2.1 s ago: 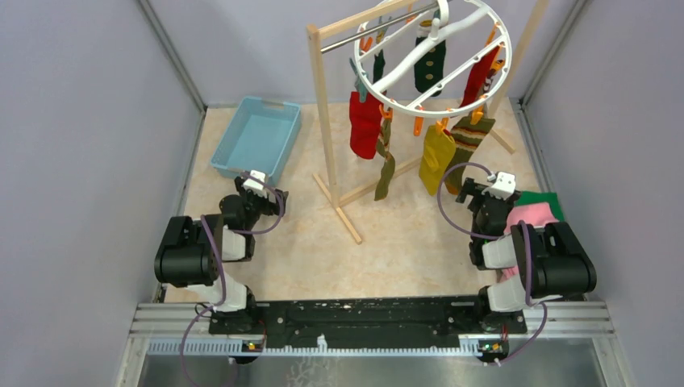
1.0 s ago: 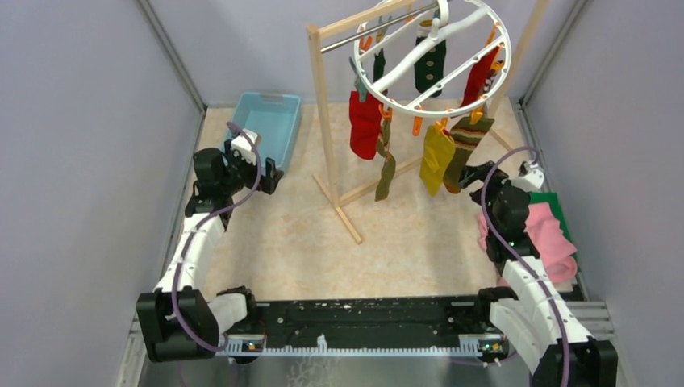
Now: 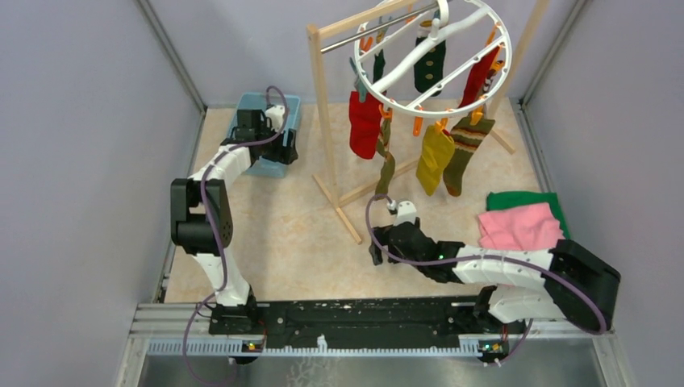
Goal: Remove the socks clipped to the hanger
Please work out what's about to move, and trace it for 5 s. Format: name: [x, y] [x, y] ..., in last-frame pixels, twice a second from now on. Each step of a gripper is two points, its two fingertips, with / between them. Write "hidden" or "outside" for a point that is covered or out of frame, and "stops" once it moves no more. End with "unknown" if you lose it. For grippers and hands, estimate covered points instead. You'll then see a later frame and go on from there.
light blue plastic basket: [263, 135] [266, 140] [236, 174] [238, 186] [246, 196] [259, 207] [284, 209] [321, 221] [351, 231] [363, 243] [374, 253]
wooden clothes rack: [419, 96] [419, 96] [418, 95] [395, 74] stops
white round clip hanger: [433, 56] [433, 56] [432, 55] [401, 39] [390, 35] [399, 35] stops
mustard yellow sock: [434, 158] [436, 158] [435, 158] [410, 139] [391, 133] [410, 141] [397, 136] stops
olive striped sock: [464, 151] [464, 151] [463, 151] [438, 135] [417, 125] [440, 137] [426, 130] [429, 132] stops
taupe sock with striped cuff: [489, 91] [489, 91] [488, 90] [459, 84] [440, 77] [463, 85] [445, 80] [449, 82] stops
red sock: [479, 77] [479, 77] [478, 76] [452, 61] [438, 58] [454, 60] [443, 57] stops
robot's left gripper: [279, 151]/[297, 156] [280, 172]/[280, 172] [252, 203]/[252, 203] [245, 219]/[245, 219] [240, 233]/[240, 233] [236, 245]/[236, 245] [248, 251]/[248, 251] [273, 228]/[280, 263] [273, 207]/[286, 238] [261, 183]/[281, 207] [250, 172]/[276, 188]
robot's right gripper: [370, 248]/[397, 241] [348, 234]/[369, 225] [345, 225]/[348, 224] [315, 200]/[317, 199] [303, 205]/[323, 198] [313, 202]/[336, 194] [318, 206]/[331, 202] [370, 218]/[373, 218] [409, 252]/[412, 252] [419, 257]/[422, 257] [419, 250]/[442, 252]

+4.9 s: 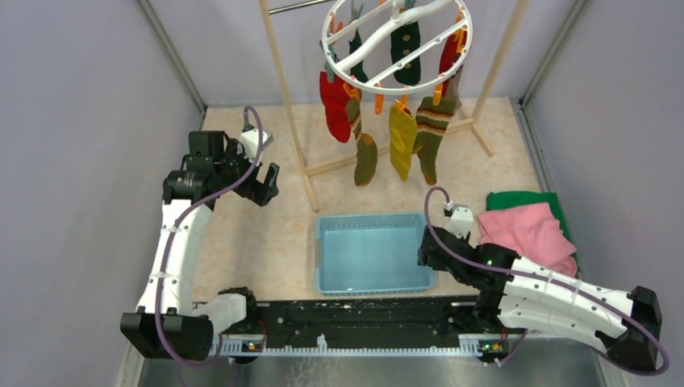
mustard yellow sock: [402, 139] [393, 134] [394, 135] [393, 135] [386, 137] [379, 140] [370, 144] [352, 154] [347, 150] [350, 154] [354, 154]
olive striped sock: [432, 135] [420, 127] [423, 128] [422, 128] [424, 130] [426, 131] [423, 134] [396, 142] [392, 145] [398, 142] [400, 145]
taupe sock with striped cuff: [453, 83] [441, 78] [442, 79] [443, 79] [444, 81] [446, 82] [447, 86] [445, 103] [441, 111] [443, 104] [449, 103]
red sock: [449, 58] [439, 57] [440, 57] [440, 57] [442, 59] [443, 60] [447, 66] [459, 88] [455, 92] [452, 81] [458, 81]
robot's left gripper: [251, 175]/[277, 191] [249, 159]/[277, 171] [285, 153]/[305, 168] [299, 156]/[315, 173] [300, 166]/[315, 183] [299, 170]/[314, 188] [299, 170]/[314, 188] [319, 166]/[329, 184] [340, 168]/[344, 177] [348, 169]/[348, 169] [351, 171]/[351, 171]
robot's right gripper: [420, 251]/[441, 253] [404, 231]/[434, 231] [391, 168]/[421, 163] [386, 146]/[404, 140] [394, 153]/[414, 148] [393, 142]/[395, 142] [360, 160]/[361, 160] [346, 165]/[346, 165] [341, 167]/[341, 167] [345, 136]/[365, 130] [351, 113]/[375, 109]

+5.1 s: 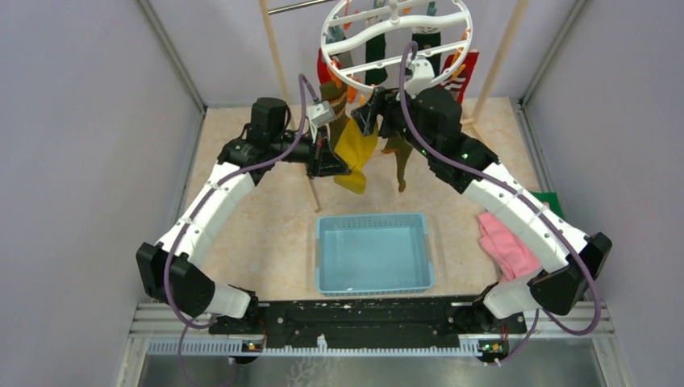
mustard yellow sock: [355, 153] [353, 172] [352, 191] [351, 215] [356, 264] stops
olive striped sock: [400, 145] [401, 145] [403, 144] [404, 143] [403, 143] [413, 142] [415, 137] [403, 141] [390, 146] [370, 154] [366, 158]
taupe sock with striped cuff: [450, 103] [450, 103] [451, 103] [451, 102] [449, 100] [452, 95] [448, 93] [450, 94] [449, 98] [436, 114] [426, 119]
red sock: [460, 81] [459, 80] [459, 80] [458, 79] [458, 77] [455, 71] [450, 71] [449, 74] [451, 81] [461, 98] [454, 107]
robot's left gripper: [351, 170]/[351, 170] [352, 174]/[352, 174] [351, 175]/[351, 175] [355, 213]/[355, 213] [343, 232]/[343, 260] [338, 197]/[343, 228] [334, 180]/[342, 208] [338, 182]/[344, 210] [344, 166]/[352, 194] [356, 149]/[365, 175] [362, 169]/[362, 169]
robot's right gripper: [353, 111]/[376, 107] [351, 105]/[365, 103] [354, 99]/[359, 99] [364, 99]/[368, 99] [368, 105]/[373, 104] [386, 148]/[411, 144] [411, 149]/[439, 147] [410, 134]/[411, 134] [391, 146]/[391, 146] [367, 157]/[367, 157] [364, 160]/[364, 159]

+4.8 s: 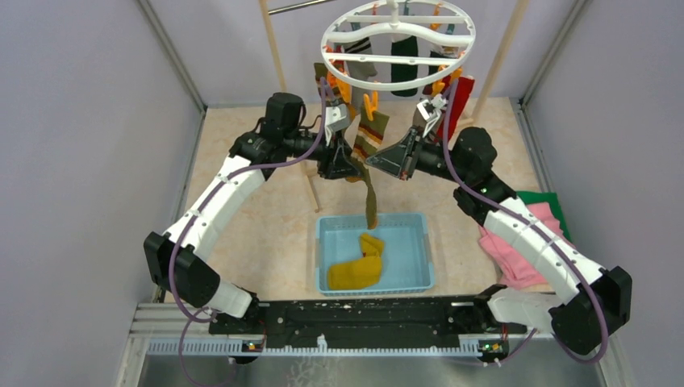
taupe sock with striped cuff: [426, 118] [424, 121] [419, 123] [420, 120] [427, 127] [423, 120] [423, 125] [417, 128] [421, 124] stops
robot's left gripper: [361, 162]/[363, 173] [360, 171]/[360, 171] [356, 171]/[356, 171] stops
robot's right gripper: [365, 159]/[365, 159] [362, 137]/[376, 129] [354, 111]/[375, 104] [351, 117]/[373, 111] [357, 101]/[375, 97] [356, 96]/[362, 95] [349, 98]/[365, 95] [369, 94]/[396, 90] [348, 111]/[377, 102] [345, 105]/[370, 98] [354, 95]/[358, 94]

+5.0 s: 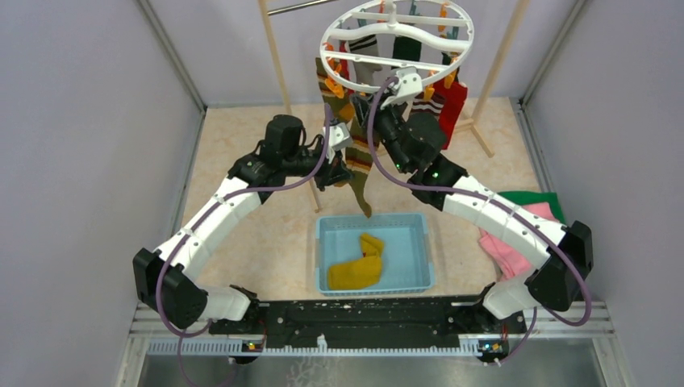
white round clip hanger: [397, 45] [394, 47] [391, 46] stops
olive striped sock: [359, 158] [348, 201] [338, 237] [341, 254] stops
taupe sock with striped cuff: [421, 124] [418, 126] [421, 124] [431, 115] [445, 105] [423, 112] [392, 132] [382, 140] [379, 141] [377, 143] [378, 147]
red sock: [451, 113] [447, 113] [448, 109] [450, 93] [447, 84] [444, 73] [442, 76] [443, 106] [428, 109] [420, 112] [426, 112]
robot's left gripper: [354, 175]/[354, 175] [346, 196]/[346, 196] [335, 238]/[335, 238] [333, 222]/[334, 251] [335, 210]/[337, 240] [337, 207]/[340, 237] [341, 196]/[345, 227] [349, 181]/[355, 211] [356, 161]/[365, 188] [364, 171]/[365, 172] [364, 173]/[364, 173]
robot's right gripper: [355, 94]/[358, 93] [348, 93]/[352, 92] [353, 104]/[361, 101] [380, 151]/[409, 144] [420, 133]/[449, 131] [415, 112]/[415, 112] [387, 136]/[387, 135] [370, 151]/[370, 151] [364, 155]/[364, 155] [360, 156]/[363, 154] [384, 134]/[401, 127]

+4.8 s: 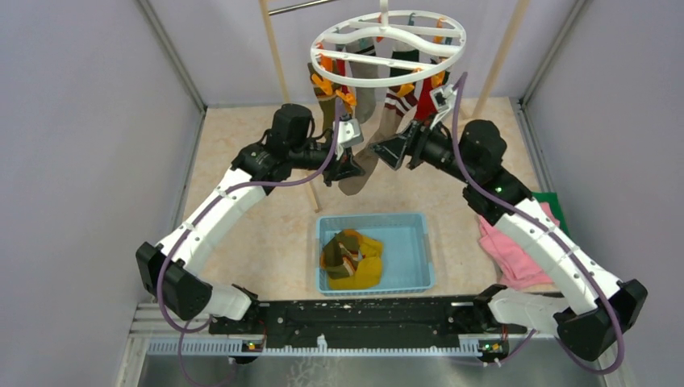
white round clip hanger: [388, 49] [385, 49] [383, 49] [384, 49] [375, 45] [369, 46] [370, 50] [373, 51] [376, 51] stops
taupe sock with striped cuff: [379, 144] [375, 153] [371, 162] [367, 163] [366, 164] [367, 162] [366, 160] [358, 184] [348, 217] [342, 239] [342, 239]
red sock: [429, 109] [422, 118] [415, 126] [411, 135] [406, 122] [409, 116] [413, 129] [418, 124] [423, 110] [429, 105] [422, 105]
robot's left gripper: [365, 172]/[365, 172] [359, 181]/[359, 181] [357, 198]/[357, 198] [357, 199]/[357, 199] [358, 195]/[358, 195] [357, 197]/[357, 197] [357, 197]/[357, 197] [353, 204]/[353, 204] [343, 232]/[343, 232] [339, 213]/[341, 240] [341, 200]/[344, 231]
robot's right gripper: [370, 145]/[385, 138] [394, 124]/[408, 113] [396, 115]/[408, 106] [392, 111]/[399, 99] [375, 111]/[383, 100] [376, 99]/[384, 90] [377, 87]/[378, 84] [377, 89]/[378, 86] [379, 109]/[388, 104] [418, 137]/[441, 132] [422, 105]/[422, 104]

